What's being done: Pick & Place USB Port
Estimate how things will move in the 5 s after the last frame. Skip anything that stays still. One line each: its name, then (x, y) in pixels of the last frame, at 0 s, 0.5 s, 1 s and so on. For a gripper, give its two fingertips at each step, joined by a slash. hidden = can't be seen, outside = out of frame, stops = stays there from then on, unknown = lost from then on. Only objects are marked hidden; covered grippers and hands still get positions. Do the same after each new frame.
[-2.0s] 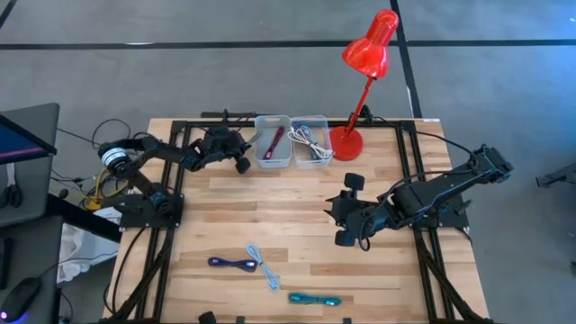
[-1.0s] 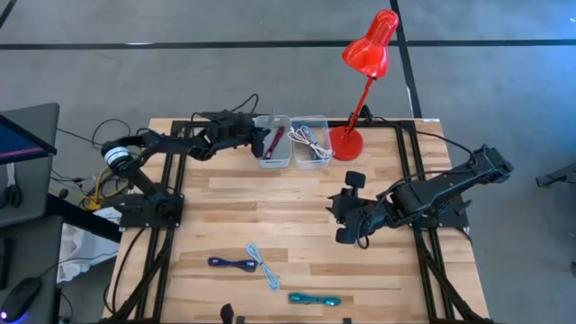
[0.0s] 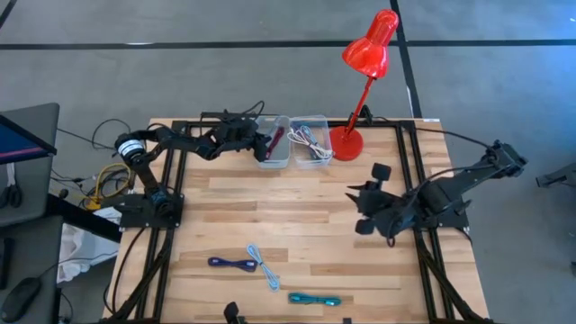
robot's left gripper: (270, 138)/(271, 139) (271, 140)/(271, 141) (268, 133)/(272, 137) (276, 128)/(277, 132) (266, 122)/(268, 126) (268, 135)/(268, 140) (268, 135)/(268, 140) stops
robot's right gripper: (346, 191)/(347, 186) (359, 176)/(361, 171) (360, 173)/(362, 168) (361, 172)/(363, 167) (356, 181)/(357, 176) (340, 215)/(341, 210) (341, 254)/(342, 250) (334, 280)/(335, 276) (331, 303)/(336, 289) (331, 306)/(336, 291) (328, 311)/(334, 296)

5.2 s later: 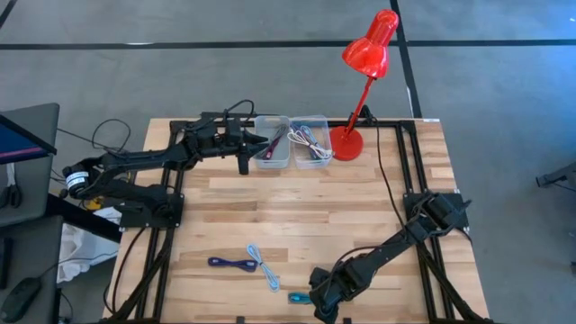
teal bundled cable: (314, 299) (315, 293) (315, 289) (312, 284) (307, 266) (298, 235) (291, 207) (283, 176) (276, 154) (269, 140) (265, 148)
robot's left gripper: (267, 140)/(268, 145) (267, 140)/(268, 145) (267, 140)/(268, 145) (267, 140)/(268, 145) (267, 140)/(268, 145) (263, 134)/(265, 138) (247, 140)/(247, 140) (229, 158)/(229, 158) stops
robot's right gripper: (328, 310)/(334, 296) (331, 300)/(332, 297) (330, 299)/(330, 298) (326, 290)/(326, 289) (322, 274)/(322, 274) (312, 238)/(312, 237) (306, 207)/(306, 206) (292, 183)/(293, 182) (278, 161)/(278, 160) (273, 148)/(274, 147) (272, 151)/(275, 147)

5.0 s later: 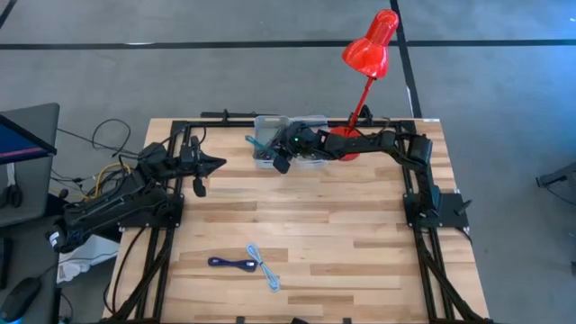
robot's left gripper: (226, 161)/(226, 161) (226, 161)/(226, 161) (228, 162)/(228, 162) (231, 165)/(231, 166) (229, 176)/(229, 176) (228, 192)/(228, 192) (229, 202)/(228, 202) (232, 195)/(232, 195) (232, 194)/(232, 195) (237, 205)/(237, 205) (239, 218)/(239, 218)
robot's right gripper: (272, 151)/(275, 147) (273, 157)/(275, 152) (279, 200)/(280, 194) (291, 203)/(291, 196) (319, 198)/(320, 191) (340, 198)/(341, 191) (342, 191)/(344, 185) stops

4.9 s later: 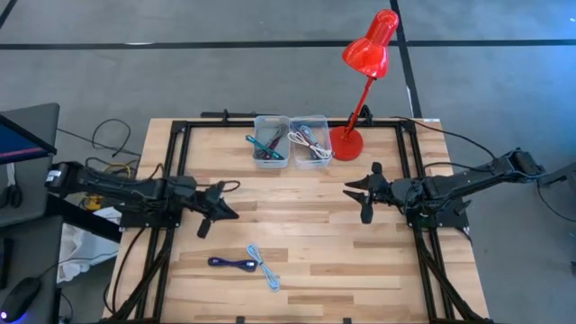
purple bundled cable: (232, 264) (232, 264) (232, 264) (232, 264) (232, 264) (232, 264) (232, 264) (233, 262) (235, 260) (242, 234) (252, 193)
robot's left gripper: (238, 217)/(238, 217) (233, 222)/(233, 222) (235, 233)/(235, 233) (234, 239)/(232, 244) (231, 246)/(229, 251) (228, 251)/(226, 255) (234, 252)/(233, 260) (234, 258)/(233, 268) (236, 260)/(236, 261) (243, 250)/(243, 251) (256, 195)/(256, 197)

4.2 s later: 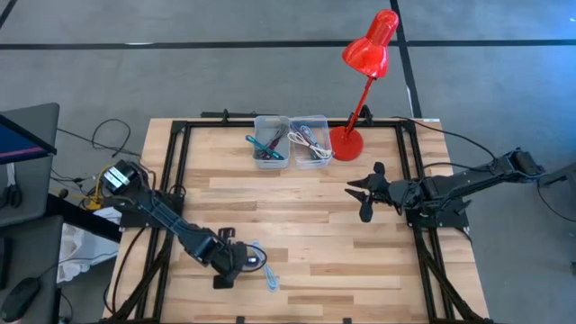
purple bundled cable: (236, 259) (246, 218) (256, 176) (265, 135) (272, 133) (274, 133) (275, 140) stops
robot's left gripper: (236, 259)/(236, 260) (249, 232)/(249, 234) (264, 172)/(265, 173) (265, 134)/(265, 136) (270, 133)/(271, 134) (272, 133)/(273, 134) (274, 131)/(277, 137) (267, 158)/(267, 164) (256, 200)/(253, 207) (263, 220)/(260, 226) (262, 235)/(255, 243)

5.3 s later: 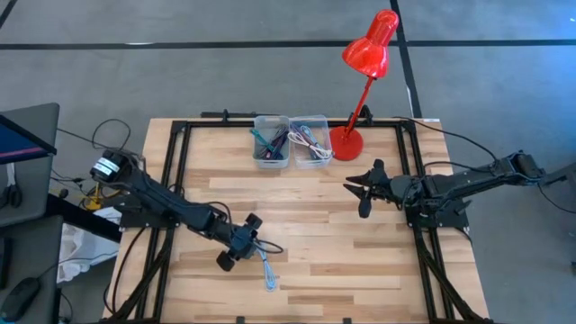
light blue bundled cable: (265, 265) (267, 264) (270, 261) (279, 245) (289, 215) (296, 196) (301, 187) (305, 180) (304, 178) (303, 172) (309, 156)
robot's left gripper: (260, 244)/(253, 253) (261, 246)/(255, 254) (261, 246)/(260, 248) (264, 242)/(264, 242) (274, 210)/(274, 210) (282, 190)/(282, 190) (286, 183)/(286, 183) (287, 180)/(287, 180) (287, 179)/(287, 179) (286, 176)/(286, 176) (265, 174)/(265, 175)
robot's right gripper: (343, 185)/(345, 179) (343, 185)/(345, 180) (343, 185)/(345, 180) (343, 185)/(345, 180) (343, 185)/(345, 179) (339, 191)/(339, 184) (330, 191)/(332, 178) (305, 183)/(307, 171) (292, 179)/(294, 172) (293, 171)/(293, 170) (302, 152)/(302, 152)

